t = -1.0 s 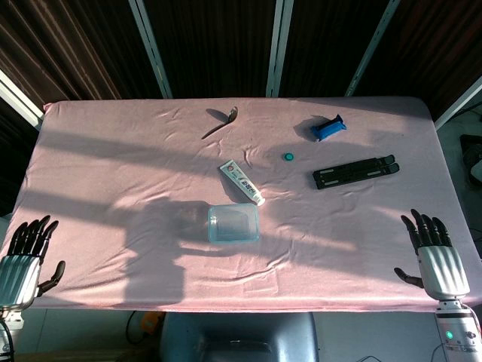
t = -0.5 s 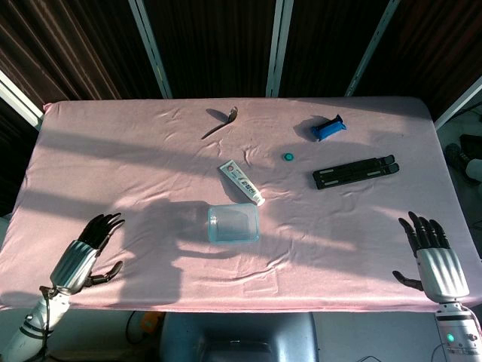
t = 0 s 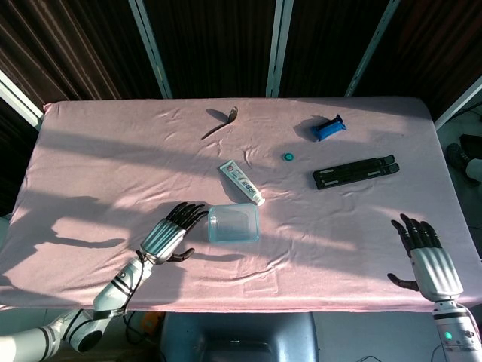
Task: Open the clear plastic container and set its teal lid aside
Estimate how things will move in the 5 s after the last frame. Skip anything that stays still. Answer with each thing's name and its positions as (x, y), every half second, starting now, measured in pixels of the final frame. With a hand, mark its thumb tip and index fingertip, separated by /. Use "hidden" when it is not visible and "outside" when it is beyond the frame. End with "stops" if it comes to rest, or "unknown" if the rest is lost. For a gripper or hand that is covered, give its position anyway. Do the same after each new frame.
teal plastic lid: (233, 223) (233, 223) (234, 223) (235, 221) (237, 222) (244, 234) (248, 236) stops
clear plastic container: (233, 222) (233, 222) (234, 222) (235, 220) (237, 222) (244, 233) (248, 235) stops
left robot hand: (193, 250)/(208, 212) (211, 247)/(227, 211) (219, 246)/(233, 210) (220, 241)/(233, 204) (224, 243)/(236, 204) (230, 253)/(244, 215) (233, 256)/(248, 217) stops
right robot hand: (388, 274)/(392, 220) (393, 272)/(399, 218) (394, 272)/(400, 218) (394, 273)/(401, 218) (383, 273)/(386, 219) (345, 270)/(332, 221) (299, 266)/(283, 232) (272, 264)/(262, 248) (268, 262)/(262, 251) (267, 260)/(262, 249) (266, 257)/(262, 247)

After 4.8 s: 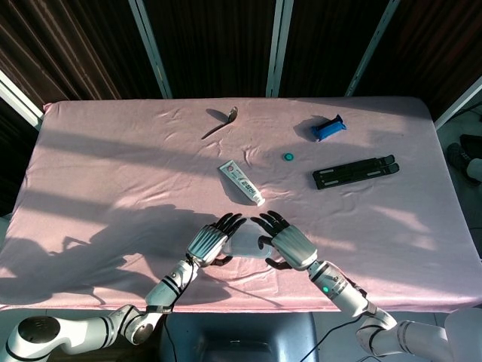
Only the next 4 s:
teal plastic lid: (246, 238) (247, 236) (246, 236) (246, 240) (253, 239) (268, 229) (294, 223) (299, 226) (298, 227)
clear plastic container: (246, 237) (246, 236) (245, 238) (244, 243) (250, 251) (252, 255) stops
left robot hand: (232, 257)/(246, 219) (231, 257)/(245, 220) (230, 259)/(246, 223) (231, 263)/(248, 227) (229, 255)/(246, 221) (219, 245)/(235, 212) (202, 239)/(215, 205) (186, 243)/(198, 208) (96, 257)/(96, 219)
right robot hand: (266, 259)/(261, 249) (266, 255)/(263, 245) (262, 249)/(260, 240) (257, 245)/(258, 242) (260, 246)/(266, 246) (273, 237)/(280, 240) (298, 231)/(304, 232) (304, 254)/(286, 222) (354, 268)/(345, 219)

